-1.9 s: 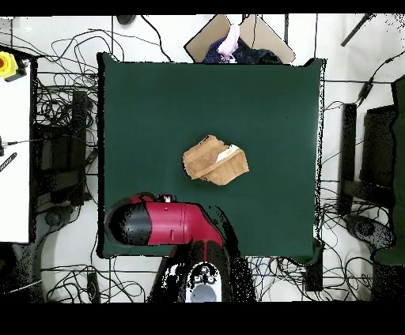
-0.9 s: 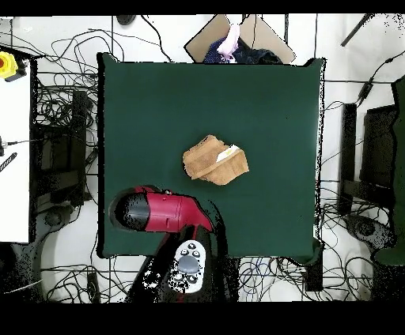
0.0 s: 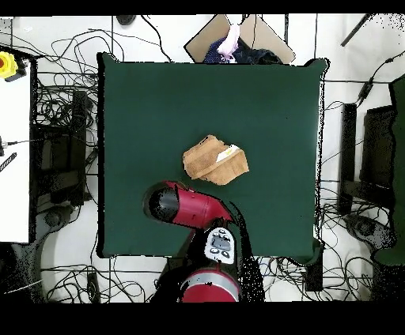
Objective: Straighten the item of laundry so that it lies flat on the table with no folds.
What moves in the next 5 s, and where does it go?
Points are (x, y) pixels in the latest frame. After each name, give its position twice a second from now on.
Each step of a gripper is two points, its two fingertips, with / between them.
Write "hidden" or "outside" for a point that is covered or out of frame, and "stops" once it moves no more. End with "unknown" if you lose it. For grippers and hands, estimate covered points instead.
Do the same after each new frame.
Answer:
tan towel: (216, 161) (216, 161) (216, 161) (215, 157) (218, 154) (222, 151) (226, 147) (228, 145) (225, 144) (223, 144) (222, 145)
gripper: (176, 188)/(187, 191) (184, 184)/(194, 188) (186, 178)/(197, 182) (189, 166)/(199, 171) (192, 163)/(203, 168) (197, 162)/(207, 167) (200, 159)/(210, 164) (203, 155)/(213, 160) (198, 152)/(208, 156) (197, 153)/(199, 154) (197, 156)/(197, 156)

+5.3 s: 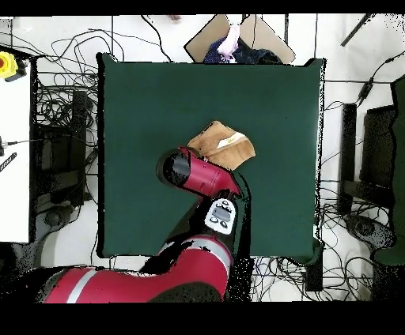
tan towel: (221, 146) (215, 151) (200, 156) (187, 162) (162, 175) (150, 187) (142, 198) (133, 207) (111, 222) (105, 227) (99, 233)
gripper: (198, 156)/(198, 156) (190, 171)/(190, 171) (181, 175)/(181, 175) (166, 180)/(166, 180) (134, 202)/(134, 202) (111, 224)/(111, 224) (114, 223)/(114, 223) (103, 239)/(103, 239) (74, 257)/(74, 257) (69, 260)/(69, 260) (65, 263)/(65, 263)

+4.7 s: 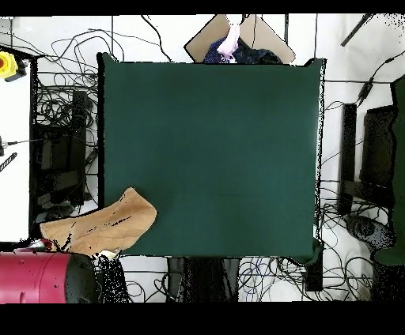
tan towel: (103, 228) (96, 236) (90, 241) (88, 239) (84, 239) (75, 245) (62, 245) (39, 243) (43, 234) (63, 213) (84, 190)
gripper: (68, 260)/(68, 260) (59, 269)/(59, 269) (46, 277)/(46, 277) (44, 272)/(44, 272) (35, 271)/(35, 271) (25, 279)/(25, 279) (8, 278)/(8, 278) outside (2, 260)/(2, 260) (28, 234)/(28, 234) (60, 196)/(60, 196)

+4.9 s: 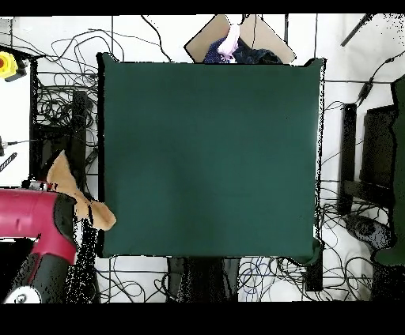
tan towel: (78, 195) (108, 173) (128, 163) (137, 159) (141, 158) (145, 156) (147, 155) (154, 152) (166, 146) (177, 140) (184, 135)
gripper: (56, 198)/(56, 198) (104, 169)/(104, 169) (145, 154)/(145, 154) (152, 152)/(152, 152) (156, 153)/(156, 153) (173, 150)/(173, 150) (187, 143)/(187, 143) (196, 136)/(196, 136) (209, 126)/(209, 126) (223, 120)/(223, 120) (228, 111)/(230, 114)

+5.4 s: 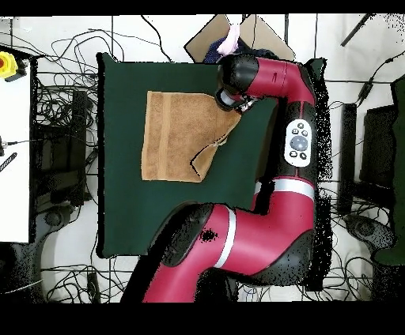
gripper: (231, 103)/(240, 111) (228, 99)/(237, 107) (209, 103)/(219, 110) (197, 111)/(209, 118) (188, 102)/(200, 109) (173, 112)/(185, 117) (169, 122)/(180, 127) (173, 132)/(184, 136) (176, 141)/(186, 144) (177, 143)/(187, 147) (169, 131)/(179, 135)

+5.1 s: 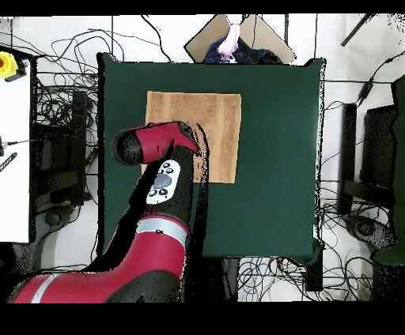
gripper: (168, 130)/(179, 135) (169, 133)/(179, 139) (169, 138)/(178, 144) (166, 141)/(175, 146) (166, 140)/(175, 146) (166, 141)/(175, 147) (171, 135)/(180, 142) (177, 129)/(186, 136) (178, 132)/(187, 139) (186, 138)/(194, 145) (200, 141)/(208, 148)

